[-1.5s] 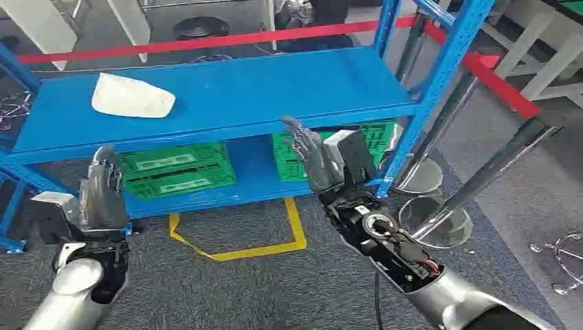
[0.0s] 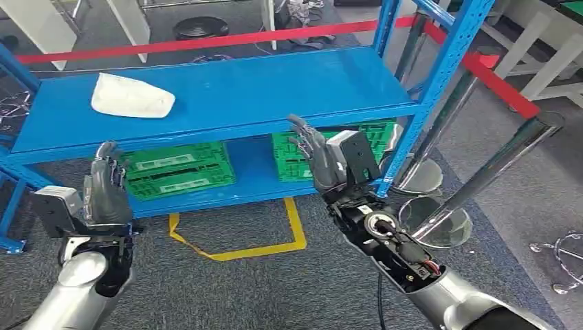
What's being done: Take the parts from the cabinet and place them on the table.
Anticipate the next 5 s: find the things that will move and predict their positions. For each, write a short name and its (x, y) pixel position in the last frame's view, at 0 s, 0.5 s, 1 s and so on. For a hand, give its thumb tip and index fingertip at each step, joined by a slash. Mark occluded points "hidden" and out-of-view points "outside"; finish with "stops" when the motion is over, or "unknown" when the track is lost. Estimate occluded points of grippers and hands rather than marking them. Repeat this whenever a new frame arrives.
white curved plastic cover: (131, 96) (120, 104) (109, 113) (115, 120) (118, 134) (130, 145) (149, 147) (154, 145) (187, 141) (238, 139) (293, 138)

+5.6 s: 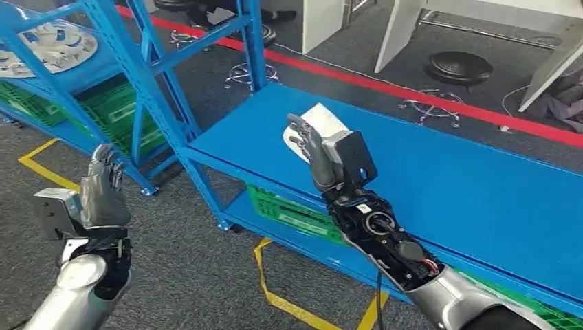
left robot hand: (97, 163)/(107, 145) (111, 162)/(121, 145) (105, 163)/(115, 146) (100, 165)/(110, 148) (98, 168)/(106, 150) (92, 171)/(100, 154) (87, 173)/(96, 156) (87, 172)/(95, 155) (85, 170)/(94, 152) (82, 168)/(92, 149) (83, 166)/(93, 147)
right robot hand: (304, 128)/(289, 115) (323, 124)/(311, 112) (329, 122)/(319, 109) (344, 122)/(342, 107) (372, 124)/(388, 106) (391, 134)/(424, 111) (396, 143)/(431, 120) (388, 145)/(419, 121) (377, 148)/(404, 124) (367, 152)/(388, 127) (359, 157)/(377, 134)

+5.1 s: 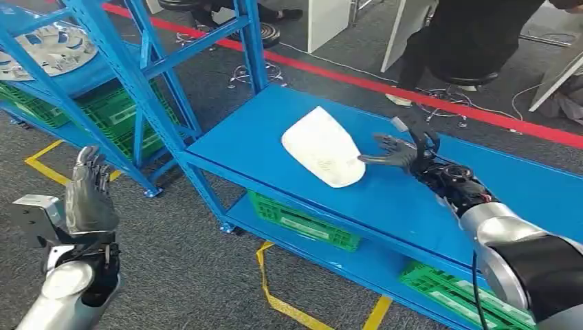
right robot hand: (358, 158)/(374, 136) (353, 160)/(363, 139) (352, 160)/(363, 139) (348, 158)/(358, 139) (344, 156)/(353, 138) (340, 153)/(348, 137) (343, 146)/(359, 128) (342, 150)/(354, 133) (340, 153)/(350, 137) (340, 152)/(346, 138) (341, 146)/(346, 136)

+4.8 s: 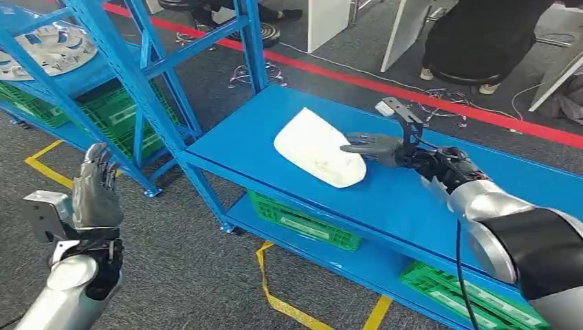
white curved plastic cover: (320, 149) (320, 149) (320, 149) (320, 149) (319, 149) (316, 152) (318, 160) (319, 166) (319, 164) (319, 153) (309, 145)
left robot hand: (90, 164)/(100, 144) (92, 163)/(102, 143) (94, 163)/(104, 144) (96, 164)/(107, 145) (99, 167)/(109, 149) (102, 171)/(113, 152) (100, 171)/(110, 153) (97, 171)/(108, 153) (95, 171)/(105, 154) stops
right robot hand: (340, 148)/(345, 136) (342, 147)/(347, 137) (341, 150)/(347, 140) (341, 155)/(347, 144) (335, 160)/(345, 146) (329, 165)/(343, 148) (334, 164)/(342, 152) (338, 163)/(341, 156) (339, 162)/(341, 154) (339, 154)/(341, 146) (324, 147)/(327, 140)

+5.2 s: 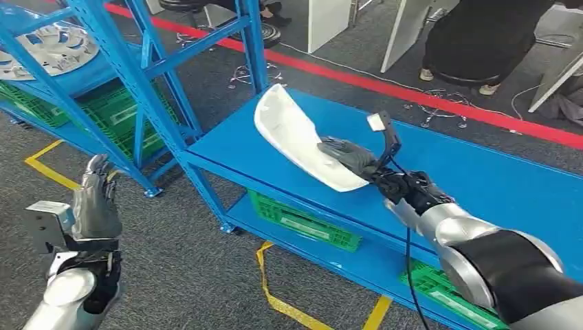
white curved plastic cover: (305, 141) (303, 135) (294, 141) (273, 144) (263, 142) (260, 142) (261, 139) (262, 137) (257, 135) (253, 134) (259, 134)
left robot hand: (92, 174)/(102, 156) (95, 174)/(106, 156) (98, 174)/(110, 154) (111, 174)/(111, 151) (140, 179)/(117, 150) (153, 182)/(119, 150) (151, 181)/(117, 150) (150, 181)/(115, 149) (149, 181)/(114, 149) (148, 181)/(113, 149) (154, 179)/(119, 146)
right robot hand: (318, 145)/(322, 138) (312, 139)/(317, 130) (302, 149)/(304, 136) (286, 151)/(288, 132) (281, 149)/(283, 128) (280, 149)/(282, 126) (281, 147)/(284, 126) (281, 146)/(285, 125) (279, 144)/(283, 124) (277, 142)/(281, 123) (281, 144)/(285, 123)

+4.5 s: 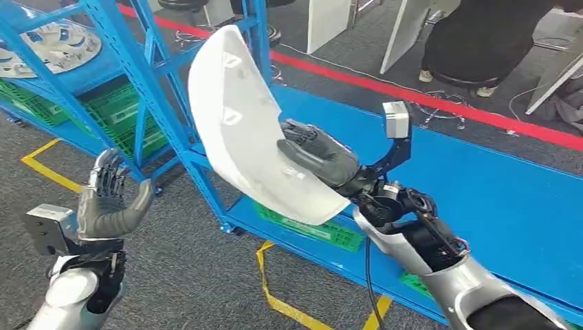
white curved plastic cover: (253, 134) (259, 134) (254, 135) (245, 134) (248, 135) (242, 134) (251, 135) (244, 135) (243, 136) stops
left robot hand: (148, 181)/(113, 149) (154, 179)/(119, 146) (149, 179)/(114, 147) (144, 179)/(108, 146) (149, 179)/(113, 147) (141, 179)/(102, 148) (146, 176)/(109, 145) (141, 177)/(104, 145) (142, 175)/(104, 143) (144, 172)/(106, 140) (144, 170)/(107, 138)

